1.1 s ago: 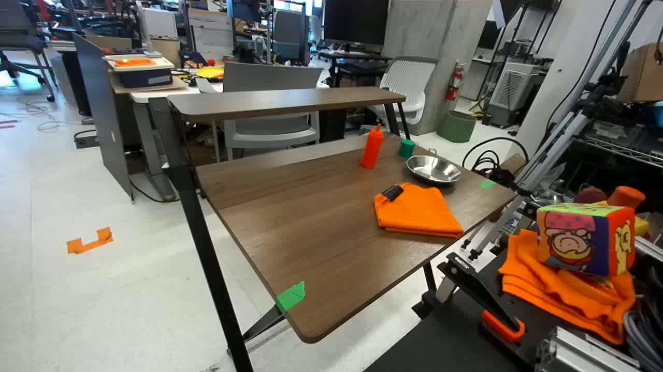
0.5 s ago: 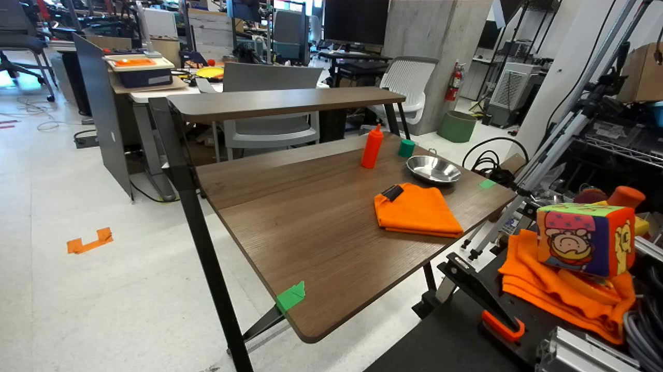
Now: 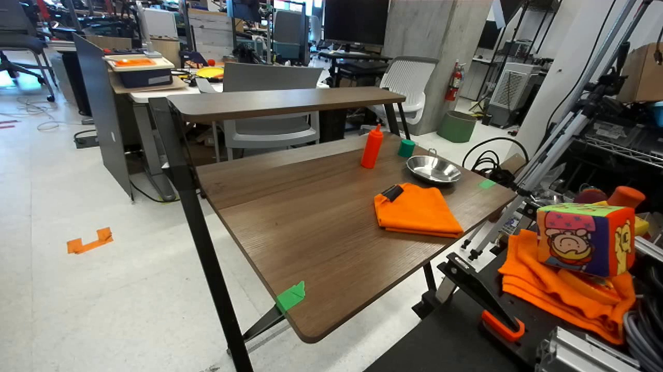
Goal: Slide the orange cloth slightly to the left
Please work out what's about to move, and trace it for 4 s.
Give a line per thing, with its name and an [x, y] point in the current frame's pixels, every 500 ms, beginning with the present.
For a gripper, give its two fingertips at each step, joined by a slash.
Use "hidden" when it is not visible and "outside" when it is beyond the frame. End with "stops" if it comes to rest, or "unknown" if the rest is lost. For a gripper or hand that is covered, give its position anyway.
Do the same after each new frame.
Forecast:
folded orange cloth with black tag: [417, 211] [417, 211] [417, 211] [417, 211] [410, 210] [389, 214] [364, 225] [354, 229] [353, 229]
gripper: outside [521, 61]/[492, 58] [484, 127]/[450, 128] [451, 171]/[415, 172] [434, 204]/[397, 208] [394, 210]/[358, 214] [367, 219]/[335, 230] [360, 217]/[334, 236] [381, 179]/[354, 193]

